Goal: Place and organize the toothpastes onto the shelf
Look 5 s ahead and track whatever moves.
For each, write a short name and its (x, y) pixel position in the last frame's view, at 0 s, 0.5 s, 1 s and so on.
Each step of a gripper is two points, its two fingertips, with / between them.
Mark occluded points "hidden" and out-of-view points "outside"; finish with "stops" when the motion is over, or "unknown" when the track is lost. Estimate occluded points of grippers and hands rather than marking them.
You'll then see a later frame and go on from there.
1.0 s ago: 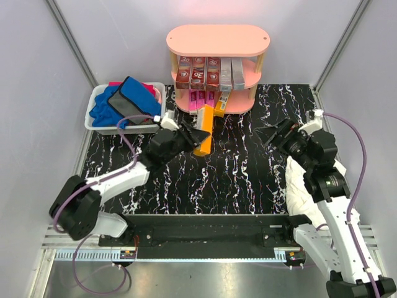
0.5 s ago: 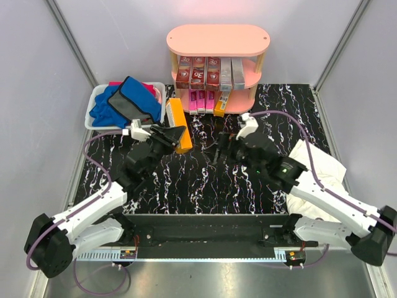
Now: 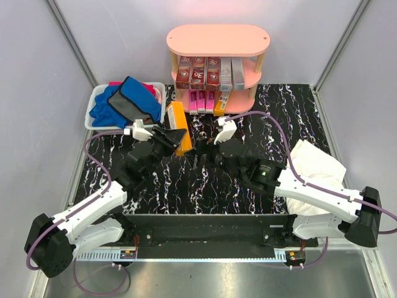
orange toothpaste box: (179, 128) (187, 125) (192, 127) (189, 127) (201, 127) (219, 127) (229, 127) (236, 124) (239, 113) (237, 103) (234, 99)
left gripper: (187, 130)/(182, 145) (195, 129)/(189, 143) (199, 132)/(191, 147) (197, 133)/(189, 152) (186, 133)/(176, 156) (180, 136)/(170, 160) (179, 138)/(169, 162) (177, 140)/(167, 163) (172, 144)/(164, 166) (170, 146)/(161, 168) (169, 147)/(160, 169)
right gripper: (187, 153)/(195, 169) (186, 152)/(194, 168) (187, 151)/(194, 167) (188, 149)/(194, 166) (198, 147)/(205, 157) (216, 143)/(223, 150) (227, 140)/(234, 146) (234, 133)/(241, 139) (237, 121)/(243, 126) (234, 111)/(240, 116) (231, 107)/(237, 112)

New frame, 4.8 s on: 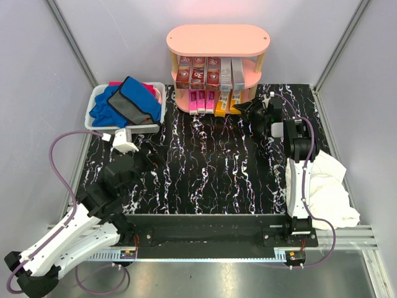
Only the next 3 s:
left gripper: (168, 147)/(159, 169) (169, 147)/(161, 169) (171, 148)/(162, 170) (170, 149)/(161, 171) (169, 151)/(159, 173) (168, 156)/(160, 177) (167, 162)/(160, 181)
right gripper: (233, 106)/(238, 111) (230, 108)/(236, 113) (228, 108)/(234, 115) (229, 108)/(231, 119) (232, 116)/(234, 130) (246, 122)/(252, 135) (259, 138)/(265, 150)

